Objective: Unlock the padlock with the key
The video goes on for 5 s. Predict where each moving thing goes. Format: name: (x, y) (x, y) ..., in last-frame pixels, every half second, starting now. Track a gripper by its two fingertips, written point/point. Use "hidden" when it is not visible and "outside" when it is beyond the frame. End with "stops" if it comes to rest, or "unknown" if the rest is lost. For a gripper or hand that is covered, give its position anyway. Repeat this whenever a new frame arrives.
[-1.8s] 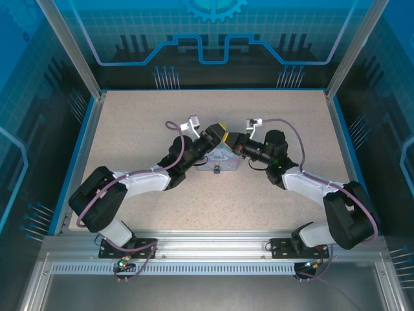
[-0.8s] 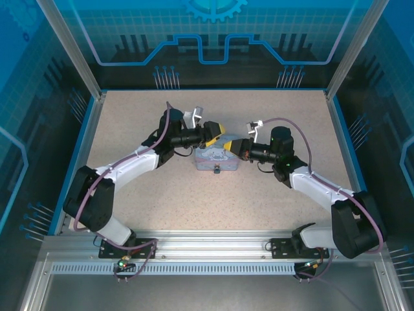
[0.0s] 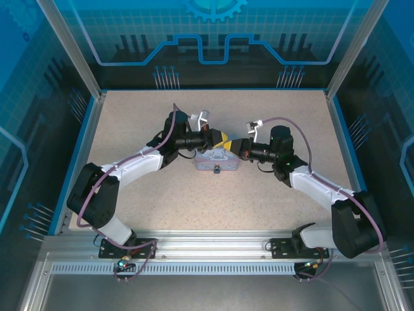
small silver keys on a ring: (223, 149) (223, 149) (223, 150) hidden hidden hidden hidden hidden (227, 174) hidden hidden
robot's left gripper: (227, 139)/(227, 139) (227, 139)/(227, 139) (226, 140)/(229, 137) (212, 140)/(220, 131) (210, 148)/(217, 139) (215, 150)/(222, 142) (220, 145)/(220, 145) (220, 143)/(221, 143) (211, 144)/(213, 141) (202, 148)/(209, 141) (202, 147)/(210, 139)
robot's right gripper: (225, 146)/(225, 146) (225, 146)/(225, 146) (225, 146)/(225, 146) (221, 148)/(221, 148) (222, 153)/(223, 152) (222, 152)/(222, 152) (221, 152)/(222, 152) (222, 150)/(233, 146) (231, 162)/(241, 161) (223, 178)/(233, 176) (222, 178)/(232, 174)

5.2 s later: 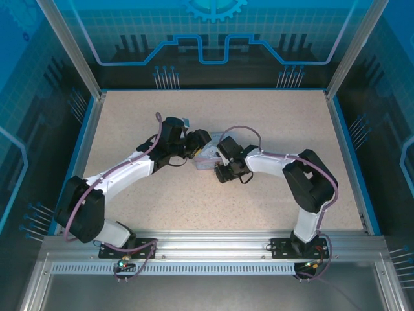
small silver keys on a ring: hidden hidden hidden hidden hidden hidden hidden hidden hidden (227, 147) (222, 136)
robot's left gripper: (202, 147)/(210, 139) (203, 147)/(210, 139) (202, 148)/(210, 140) (205, 160)/(213, 150) (217, 163)/(223, 150) (225, 165)/(228, 151) (226, 159)/(228, 152) (227, 157)/(227, 153) (227, 155)/(227, 155) (227, 139)/(227, 139) (219, 125)/(219, 125)
robot's right gripper: (222, 177)/(232, 173) (224, 173)/(224, 173) (228, 179)/(228, 179) (227, 174)/(228, 174) (226, 163)/(227, 163) (225, 158)/(225, 158) (225, 159)/(226, 159) (228, 161)/(228, 161) (229, 160)/(230, 160) (236, 150)/(243, 154) (233, 130)/(235, 136)

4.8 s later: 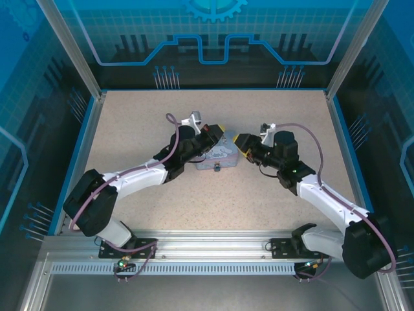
small silver keys on a ring: (224, 139) (217, 132) (212, 131) (211, 131) hidden hidden hidden hidden (228, 137) (224, 138) (223, 141)
robot's left gripper: (223, 129)/(223, 129) (212, 122)/(212, 122) (206, 122)/(206, 122) (205, 122)/(205, 122) (205, 122)/(205, 122) (204, 122)/(204, 122) (191, 127)/(195, 114) (187, 152)/(199, 141) (202, 179)/(220, 178) (208, 171)/(226, 174) (211, 165)/(229, 169)
robot's right gripper: (233, 139)/(237, 145) (226, 128)/(227, 135) (215, 123)/(216, 129) (211, 127)/(211, 131) (210, 127)/(210, 130) (209, 128)/(209, 129) (225, 129)/(225, 129) (233, 138)/(233, 138) (228, 133)/(228, 133) (225, 136)/(225, 136) (224, 137)/(224, 137)

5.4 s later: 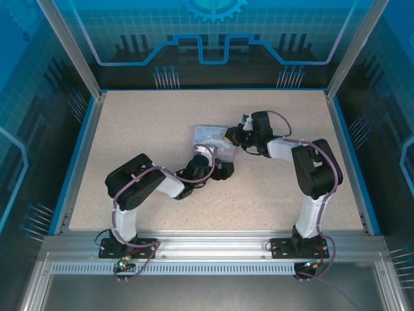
small silver keys on a ring: (222, 139) (221, 138) (221, 138) (221, 138) (222, 140) (229, 151) (235, 161) (236, 167) (233, 169) (227, 171) (225, 170)
robot's left gripper: (215, 162)/(231, 164) (215, 157)/(227, 156) (215, 158)/(222, 157) (214, 158)/(219, 157) (216, 158)/(217, 157) (217, 160)/(219, 160) (219, 162)/(220, 161) (222, 157)/(223, 155) (222, 153)/(223, 152) (216, 155)/(216, 154) (214, 157)/(214, 155)
robot's right gripper: (223, 136)/(224, 136) (223, 135)/(223, 136) (223, 135)/(223, 136) (223, 135)/(223, 136) (223, 135)/(223, 136) (224, 134)/(224, 134) (237, 148)/(237, 148) (241, 170)/(241, 170) (237, 166)/(237, 167) (228, 166)/(228, 166) (224, 166)/(224, 166)

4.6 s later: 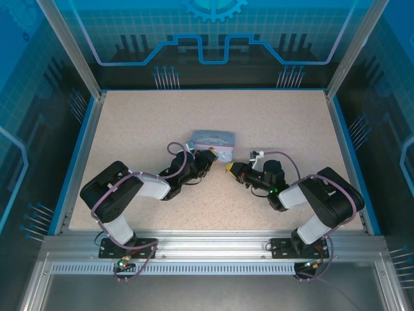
small silver keys on a ring: (226, 171) (225, 170) (223, 170) (222, 168) (221, 166) (219, 163) (219, 163) (220, 163) (220, 163) stops
robot's right gripper: (227, 167)/(227, 167) (224, 165)/(225, 165) (225, 165)/(225, 165) (224, 166)/(225, 166) (223, 163)/(223, 164) (221, 160)/(221, 160) (220, 160)/(220, 160) (223, 161)/(223, 161) (222, 160)/(222, 161) stops

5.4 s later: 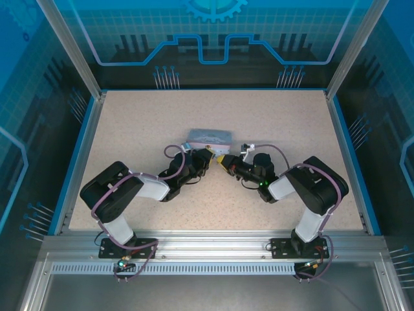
robot's right gripper: (218, 159)/(218, 159) (216, 157)/(216, 158) (216, 158)/(217, 158) (216, 158)/(216, 158) (215, 158)/(215, 158) (215, 157)/(215, 158) (215, 157)/(216, 158) (215, 158)/(215, 158) (209, 160)/(209, 161) (214, 161)/(214, 161) (221, 158)/(221, 158)

